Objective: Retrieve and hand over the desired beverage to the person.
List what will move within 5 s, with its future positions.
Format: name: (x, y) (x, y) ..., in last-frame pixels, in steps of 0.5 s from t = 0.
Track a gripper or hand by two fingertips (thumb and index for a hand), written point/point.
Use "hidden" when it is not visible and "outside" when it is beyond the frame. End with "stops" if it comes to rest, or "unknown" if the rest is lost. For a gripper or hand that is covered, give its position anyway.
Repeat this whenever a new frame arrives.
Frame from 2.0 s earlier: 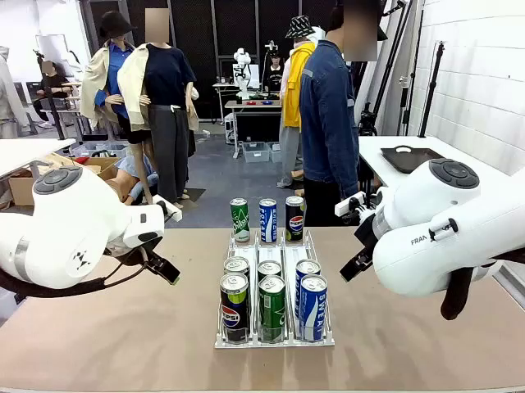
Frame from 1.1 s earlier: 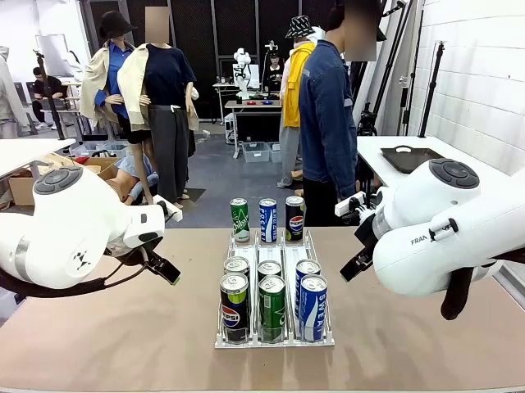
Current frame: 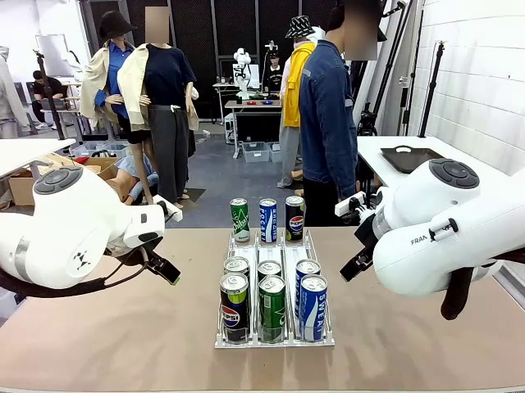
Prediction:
black serving tray: (417, 160) (417, 160) (417, 160) (417, 160) (417, 160) (419, 160) (400, 153) (377, 147) (319, 150) (284, 158) (277, 165)
hand on the left: (356, 216)/(352, 224) (356, 216)/(352, 224) (354, 211)/(349, 216) (373, 179)/(370, 188) (424, 163)/(423, 174) (432, 154)/(435, 170) (393, 141)/(393, 160) (348, 129)/(344, 153) (284, 130)/(276, 155) (245, 138)/(235, 161) (238, 146)/(227, 169)
hand on the right: outside outside outside outside outside (399, 135)/(403, 142) (404, 128)/(406, 137) (404, 120)/(402, 136) (364, 127)/(361, 146) (325, 134)/(330, 155) (320, 141)/(325, 163)
robot's left gripper: (174, 281)/(149, 265) (174, 281)/(149, 265) (172, 265)/(147, 252) (141, 198)/(124, 199) (97, 182)/(87, 195) (56, 167)/(52, 187) (62, 154)/(60, 175) (65, 157)/(62, 176) stops
robot's right gripper: (370, 259)/(344, 277) (370, 259)/(344, 277) (376, 244)/(350, 259) (405, 208)/(382, 207) (430, 183)/(422, 165) (465, 181)/(469, 159) (474, 178)/(484, 154) stops

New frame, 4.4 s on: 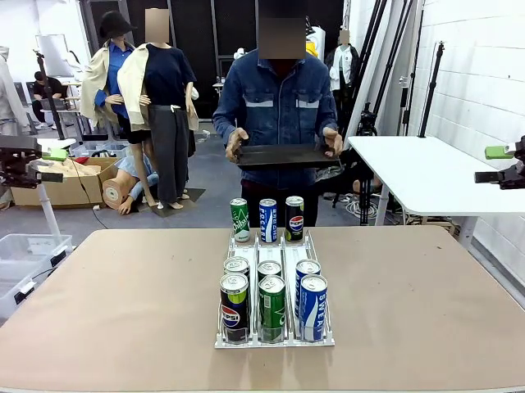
black serving tray: (285, 156) (279, 164) (272, 171) (267, 177) (268, 178) (268, 183) (270, 186) stops
green Chilsung cider can: (240, 220) (240, 220) (240, 220) (240, 220) (240, 220) (240, 220) (240, 220) (240, 220) (240, 220) (240, 206) (238, 172)
hand on the left: (247, 137)/(236, 160) (239, 144)/(229, 167) (232, 152)/(222, 175) (226, 158)/(216, 181) (227, 160)/(217, 183) (227, 168)/(217, 185) (233, 182)/(214, 199) (251, 213)/(230, 227) (251, 215)/(232, 226) (251, 202)/(232, 210) (250, 169)/(230, 174)
hand on the right: (326, 133)/(331, 154) (321, 140)/(326, 161) (315, 147)/(320, 169) (311, 154)/(316, 175) (310, 158)/(317, 178) (312, 170)/(317, 184) (314, 175)/(317, 189) (315, 179)/(318, 192) (316, 181)/(318, 193) stops
robot's left gripper: (65, 157)/(62, 177) (65, 157)/(62, 177) (65, 157)/(62, 177) (65, 157)/(62, 177) (69, 158)/(66, 179) (74, 165)/(72, 188) stops

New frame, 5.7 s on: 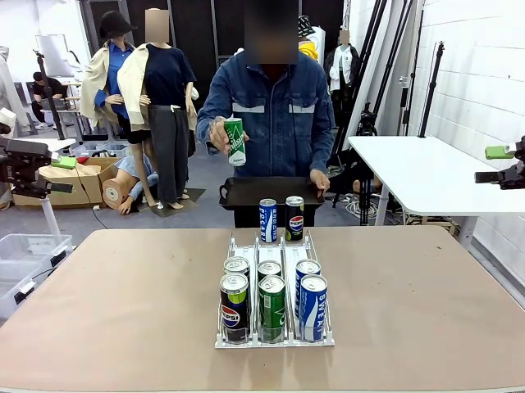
green Chilsung cider can: (235, 142) (235, 143) (235, 147) (237, 178) (242, 211) (241, 220) stops
hand on the left: (248, 138)/(227, 141) (248, 139)/(227, 142) (247, 142)/(226, 147) (249, 174)/(229, 181) (254, 206)/(234, 214) (248, 210)/(230, 221) (222, 188)/(211, 207) (222, 185)/(213, 204) (222, 183)/(216, 200) (222, 182)/(218, 197) (223, 182)/(219, 196)
robot's left gripper: (74, 166)/(72, 188) (74, 166)/(72, 188) (74, 166)/(72, 188) (74, 166)/(72, 188) (74, 166)/(72, 188) (74, 166)/(72, 188) (74, 166)/(72, 188) (90, 163)/(86, 187) (143, 163)/(132, 186) (196, 189)/(174, 202) (239, 215)/(210, 219)

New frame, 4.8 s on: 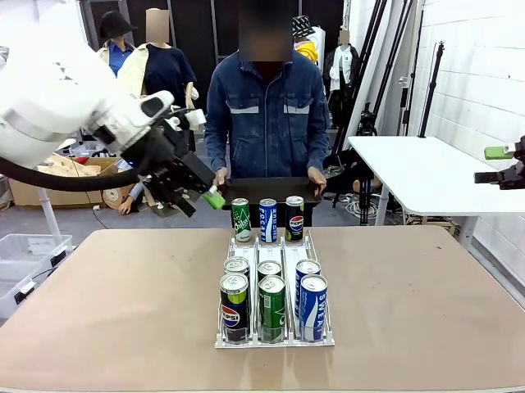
robot's left gripper: (222, 208)/(196, 214) (261, 227)/(226, 228) (284, 250)/(244, 246) (289, 268)/(248, 262) (296, 286)/(254, 278) (294, 284)/(252, 276) (294, 284)/(253, 277) (294, 284)/(253, 277) (298, 284)/(257, 276) (303, 287)/(261, 279) (303, 285)/(261, 277)

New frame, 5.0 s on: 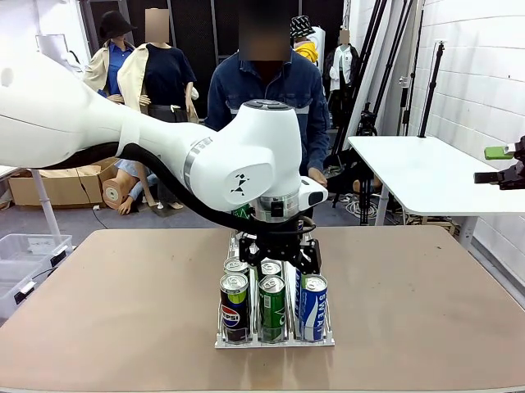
green Chilsung cider can: (272, 309) (272, 309) (272, 309) (272, 309) (272, 309) (272, 309) (273, 309) (273, 309) (273, 306) (275, 294) (254, 237)
green Chilsung cider can: (270, 291) (270, 291) (270, 291) (270, 291) (270, 291) (270, 291) hidden hidden hidden (270, 293) (270, 305)
robot's left gripper: (303, 285)/(261, 277) (298, 283)/(257, 275) (296, 287)/(255, 279) (297, 292)/(256, 284) (296, 295)/(256, 287) (296, 296)/(257, 288) (287, 301)/(262, 296) (287, 301)/(262, 296) (287, 301)/(262, 296) (289, 288)/(263, 283) (276, 219)/(249, 214)

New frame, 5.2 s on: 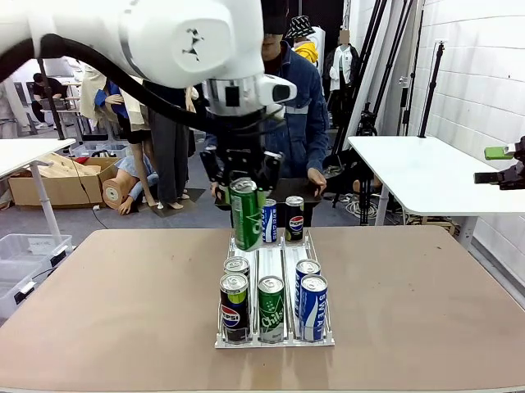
black serving tray: (268, 192) (268, 192) (268, 192) (268, 192) (267, 192) (267, 192) (269, 187) (272, 175) (271, 189) (269, 211) (270, 213)
green Chilsung cider can: (246, 214) (177, 223) (126, 232) (114, 239) stops
hand on the left: (223, 183)/(218, 197) (224, 183)/(219, 198) (224, 183)/(219, 198) (224, 183)/(219, 198) (223, 183)/(218, 198) (223, 183)/(218, 198) (225, 176)/(219, 191) (225, 159)/(217, 177) (217, 172)/(206, 194) (209, 192)/(198, 216) (208, 194)/(196, 219)
hand on the right: (316, 182)/(317, 196) (316, 182)/(317, 196) (316, 182)/(317, 196) (315, 182)/(316, 196) (315, 182)/(316, 196) (315, 182)/(316, 196) (317, 175)/(318, 190) (322, 157)/(328, 176) (327, 165)/(337, 190) (334, 184)/(343, 212) (336, 188)/(344, 216)
robot's left gripper: (260, 206)/(233, 202) (196, 208)/(172, 203) (130, 220)/(107, 216) (123, 228)/(100, 225) stops

